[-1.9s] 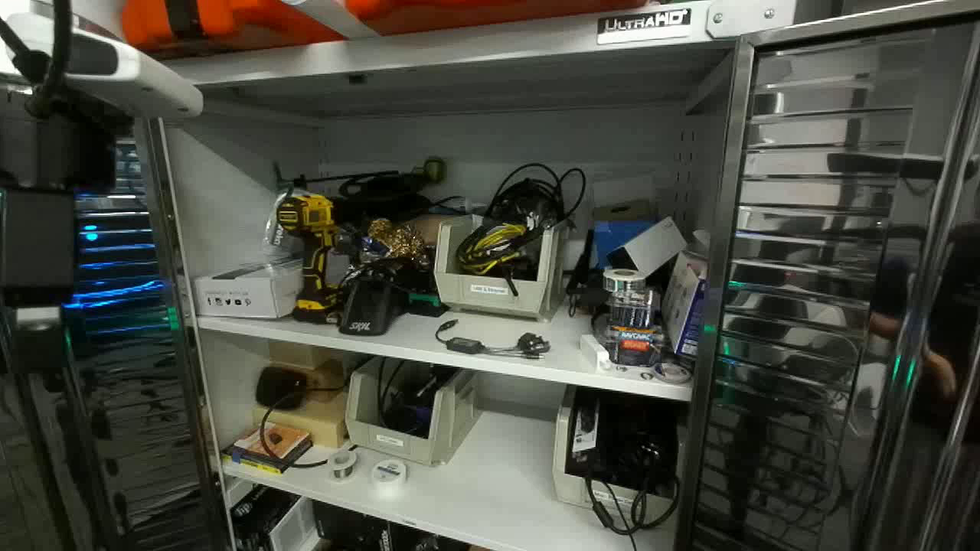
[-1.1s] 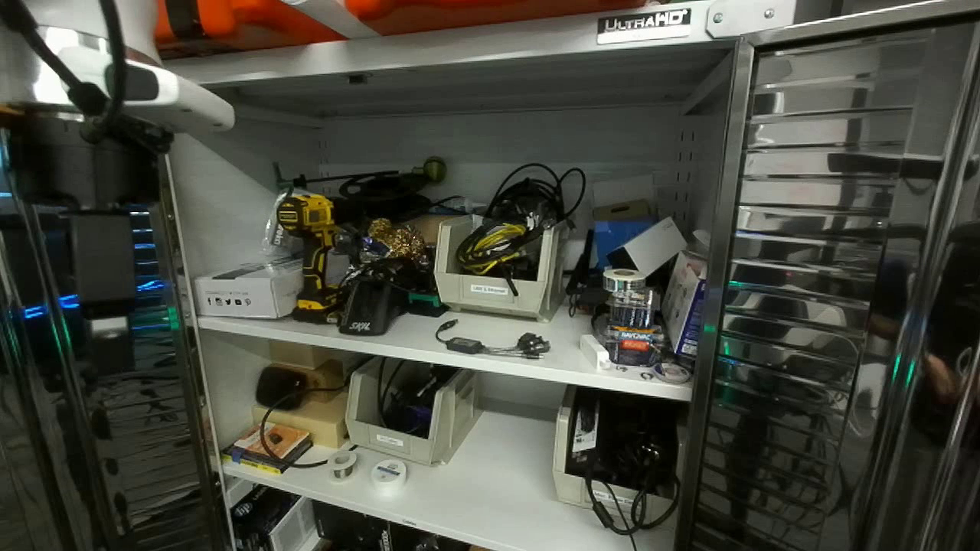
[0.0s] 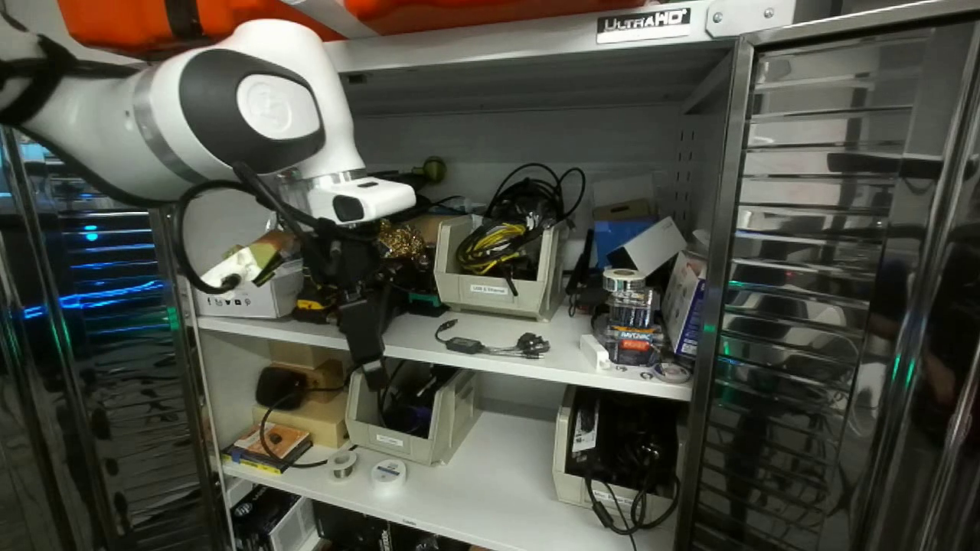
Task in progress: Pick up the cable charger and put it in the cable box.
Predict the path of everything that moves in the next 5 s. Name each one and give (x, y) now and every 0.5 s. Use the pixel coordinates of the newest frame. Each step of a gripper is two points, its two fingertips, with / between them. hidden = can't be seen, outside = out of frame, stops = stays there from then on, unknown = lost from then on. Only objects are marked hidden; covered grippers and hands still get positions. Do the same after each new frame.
black cable charger: (492, 343) (492, 343) (492, 343) (492, 343) (492, 343) (492, 343) (492, 343) (483, 343) (475, 343) (480, 291) (485, 240)
gripper: (381, 386)/(376, 353) (436, 378)/(440, 343) (447, 360)/(458, 326) (453, 340)/(468, 309) (458, 354)/(476, 326) (454, 363)/(472, 336) (457, 356)/(467, 343) (456, 355)/(462, 346) (443, 348)/(451, 339) (446, 304)/(452, 292) (454, 248)/(457, 233)

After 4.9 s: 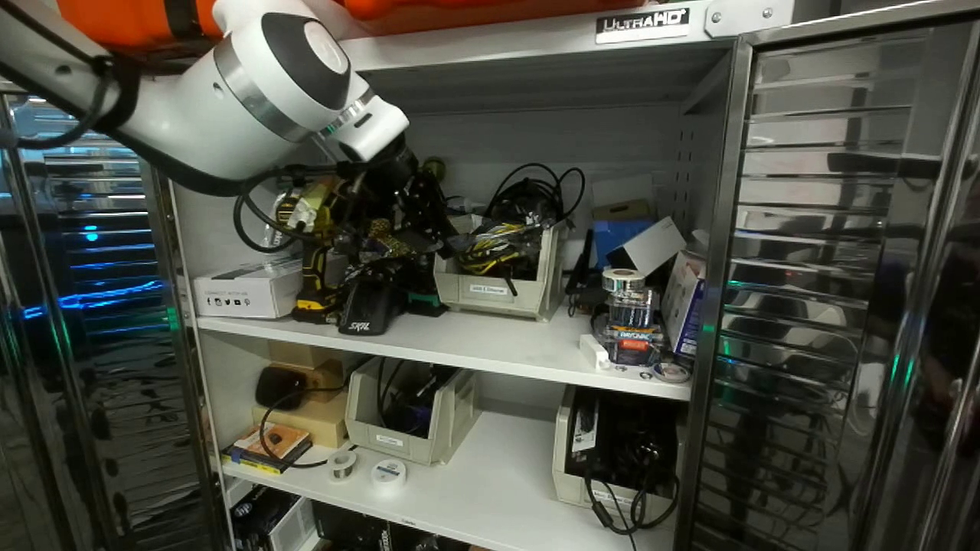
black cable charger: (484, 246) (493, 203) (488, 193) (509, 200) (521, 217) (511, 227) stops
gripper: (452, 254)/(455, 240) (462, 226)/(461, 211) (468, 216)/(463, 202) (493, 225)/(488, 211) (503, 230)/(502, 215) (490, 221)/(487, 197) (494, 221)/(486, 186) (469, 238)/(463, 206) (432, 269)/(428, 238) (376, 301)/(378, 273) (299, 286)/(313, 271)

